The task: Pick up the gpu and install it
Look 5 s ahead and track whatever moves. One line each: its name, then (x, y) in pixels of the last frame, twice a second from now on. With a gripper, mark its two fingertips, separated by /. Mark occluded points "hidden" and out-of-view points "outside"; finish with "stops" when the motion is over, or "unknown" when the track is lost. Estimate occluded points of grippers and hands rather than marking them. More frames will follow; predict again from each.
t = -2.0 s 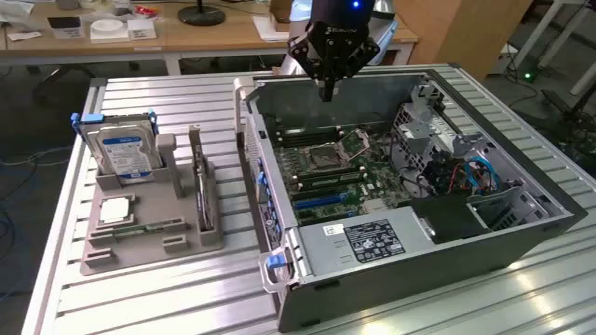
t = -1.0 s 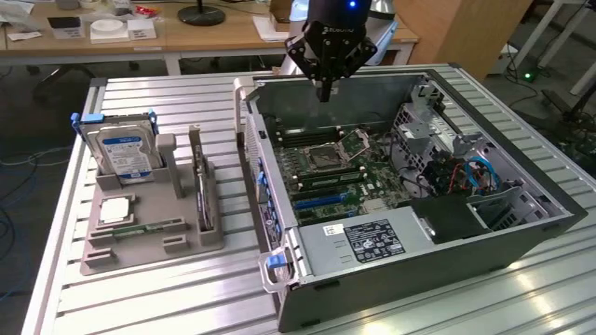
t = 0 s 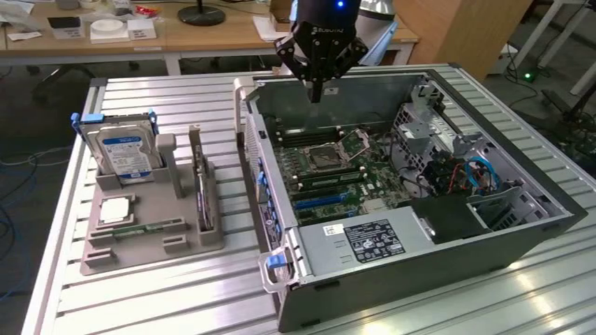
gripper: (313, 100)/(313, 100) (310, 101)/(309, 101) (306, 101)/(306, 101) (303, 101)/(302, 101) (299, 102)/(299, 102) (296, 102)/(296, 102) (292, 102)/(292, 102) (289, 103)/(288, 103) (285, 103)/(285, 103) (282, 103)/(282, 103) (279, 104)/(278, 104)

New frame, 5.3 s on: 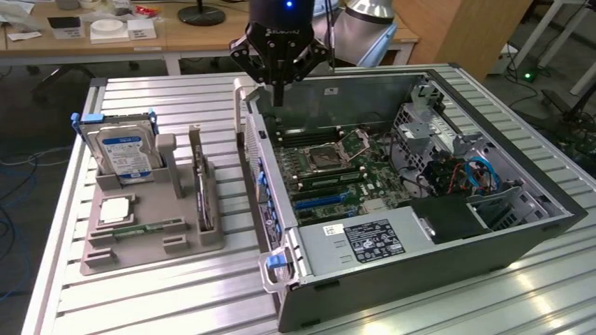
gripper: (277, 104)/(276, 104) (274, 104)/(273, 104) (270, 105)/(270, 105) (267, 105)/(267, 105) (264, 105)/(264, 105) (261, 106)/(261, 106) (258, 106)/(257, 106) (255, 106)/(254, 106) (252, 106)/(251, 107) (248, 107)/(248, 107) (245, 107)/(245, 107)

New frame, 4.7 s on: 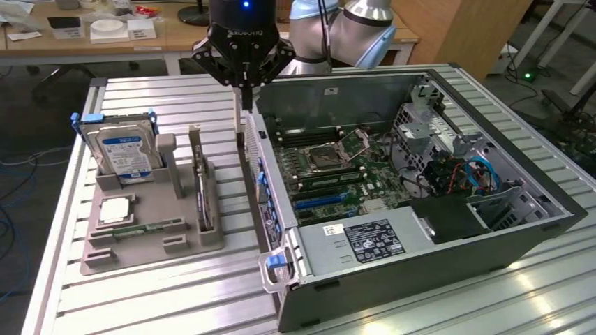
gripper: (247, 107)/(247, 107) (244, 107)/(243, 107) (241, 108)/(240, 108) (238, 108)/(237, 108) (234, 108)/(234, 108) (231, 109)/(231, 109) (228, 109)/(227, 109) (225, 109)/(224, 109) (221, 110)/(221, 110) (218, 110)/(217, 110) (214, 110)/(213, 110)

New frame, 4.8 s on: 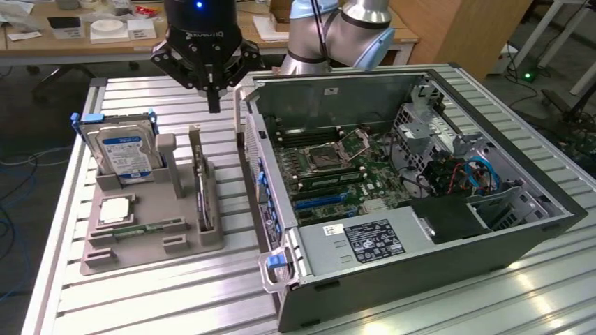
gripper: (215, 110)/(215, 110) (212, 111)/(211, 111) (208, 111)/(208, 111) (204, 111)/(204, 111) (200, 112)/(199, 112) (196, 112)/(195, 112) (192, 113)/(192, 113) (188, 113)/(188, 113) (184, 114)/(184, 114) (180, 114)/(180, 114) (177, 115)/(177, 115)

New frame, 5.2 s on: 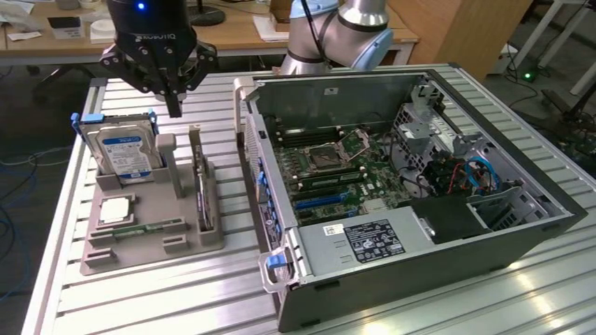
gripper: (177, 115)/(176, 115) (176, 115)/(176, 115) (176, 115)/(176, 115) (176, 115)/(176, 115) (182, 115)/(170, 115) (189, 114)/(163, 115) (194, 112)/(156, 114) (194, 113)/(156, 116) (195, 118)/(157, 121) (196, 121)/(159, 125) (199, 123)/(161, 127)

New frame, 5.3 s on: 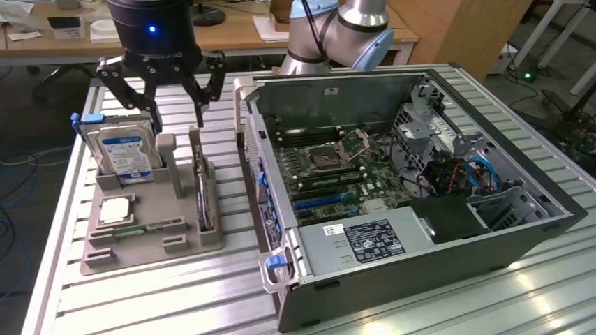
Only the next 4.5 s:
gripper: (199, 125)/(162, 129) (200, 128)/(162, 131) (200, 130)/(163, 134) (200, 132)/(164, 136) (201, 134)/(164, 138) (201, 137)/(165, 141) (204, 139)/(168, 143) (207, 141)/(172, 145) (208, 145)/(174, 149) (209, 150)/(175, 155)

